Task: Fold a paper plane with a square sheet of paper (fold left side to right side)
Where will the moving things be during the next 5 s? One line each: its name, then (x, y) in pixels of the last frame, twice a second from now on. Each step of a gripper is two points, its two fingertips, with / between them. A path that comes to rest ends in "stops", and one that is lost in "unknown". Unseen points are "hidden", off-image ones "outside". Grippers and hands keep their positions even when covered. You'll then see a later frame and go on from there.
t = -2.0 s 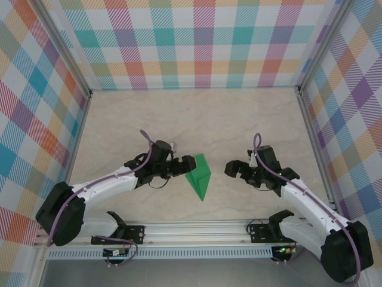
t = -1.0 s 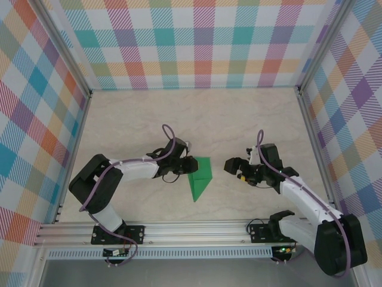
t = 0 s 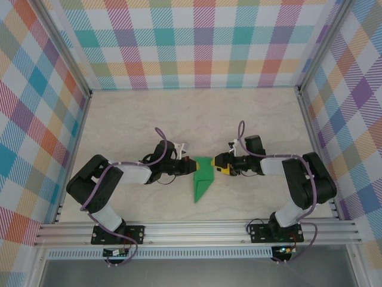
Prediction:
robot's left gripper: (198, 167)/(198, 167) (200, 167)/(200, 167) (199, 169)/(199, 169) (182, 162)/(193, 162) (189, 186)/(201, 194) (203, 189)/(214, 200) (200, 189)/(208, 199) (200, 191)/(205, 197) (200, 193)/(200, 194) (201, 189)/(201, 189) (201, 189)/(201, 189)
robot's right gripper: (212, 164)/(217, 169) (210, 165)/(214, 169) (212, 166)/(212, 167) (212, 171)/(212, 172) (212, 169)/(212, 169) (213, 170)/(213, 170) (212, 170)/(213, 170) (212, 171)/(212, 171) (212, 171)/(213, 172) (217, 158)/(228, 164) (220, 167)/(232, 174)

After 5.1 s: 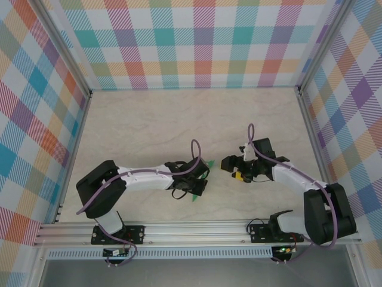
green folded paper: (202, 176) (202, 174) (201, 172) (202, 170) stops
robot's left gripper: (200, 188)/(200, 188) (204, 184)/(204, 184) (203, 181)/(203, 181) (205, 179)/(205, 179) (206, 180)/(206, 180) (205, 180)/(206, 180) (205, 178)/(207, 177) (194, 172)/(197, 170) (191, 168)/(195, 166) (195, 167)/(198, 164) (196, 167)/(199, 164)
robot's right gripper: (220, 168)/(232, 175) (210, 175)/(220, 180) (204, 173)/(212, 177) (203, 168)/(210, 172) stops

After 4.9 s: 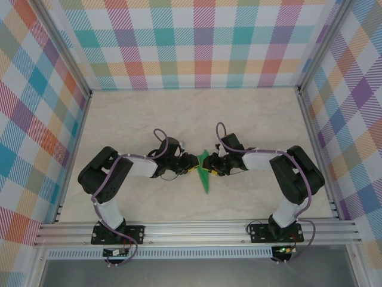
robot's right gripper: (202, 168)/(208, 172) (202, 168)/(208, 172) (202, 168)/(208, 172) (202, 168)/(208, 172) (201, 168)/(208, 172) (198, 180)/(210, 179) (202, 186)/(211, 184) (205, 186)/(211, 184) (201, 188)/(212, 185) (203, 168)/(209, 170) (198, 166)/(203, 167)

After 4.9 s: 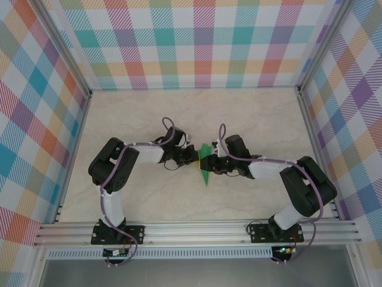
robot's left gripper: (199, 159)/(199, 159) (199, 158)/(199, 158) (199, 158)/(199, 158) (200, 157)/(200, 157) (202, 155)/(202, 155) (202, 154)/(202, 154) (203, 153)/(203, 153) (205, 155)/(205, 155) stops
robot's right gripper: (198, 167)/(202, 168) (198, 171)/(208, 168) (203, 184)/(211, 181) (207, 185)/(211, 183) (210, 184)/(211, 183) (211, 185)/(212, 185) (211, 185)/(212, 185) (210, 186)/(212, 185) (214, 178)/(224, 176) (221, 158)/(227, 162) (216, 157)/(220, 159)

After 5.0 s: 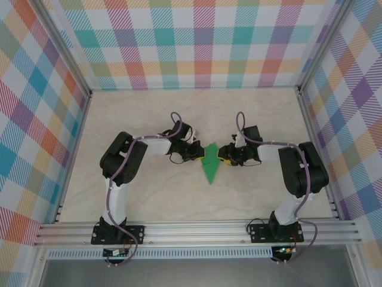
green folded paper: (210, 160) (209, 161) (211, 166) (213, 168) (214, 169) (213, 169) (213, 169) (211, 169) (211, 171) stops
robot's left gripper: (204, 156)/(204, 156) (194, 145)/(201, 144) (202, 179)/(212, 185) (209, 176)/(219, 183) (208, 175)/(218, 183) (194, 171)/(207, 178) (188, 167)/(201, 174) (192, 170)/(205, 177) (213, 179)/(225, 189) (209, 179)/(218, 186) (210, 182)/(213, 185)
robot's right gripper: (217, 156)/(220, 159) (218, 159)/(218, 159) (220, 164)/(220, 164) (221, 166)/(221, 166) (222, 168)/(222, 168) (217, 163)/(224, 168) (214, 155)/(221, 159) (217, 155)/(217, 155) (219, 158)/(219, 158) stops

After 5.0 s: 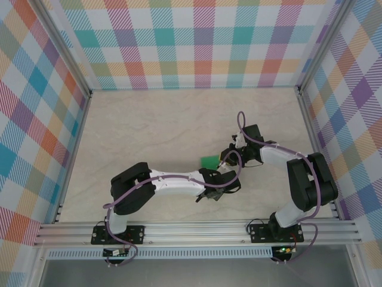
robot's left gripper: (210, 182)/(213, 185) (207, 184)/(209, 185) (208, 182)/(209, 182) (209, 181)/(209, 181) (209, 180)/(209, 180) (208, 179)/(208, 179) (208, 178)/(209, 178) (207, 176)/(212, 175) (195, 168)/(203, 166) (197, 164)/(202, 162) (202, 164)/(205, 162)
robot's right gripper: (219, 160)/(219, 160) (224, 151)/(233, 157) (233, 156)/(242, 163) (226, 165)/(234, 171) (212, 167)/(218, 172) (209, 166)/(213, 170) stops

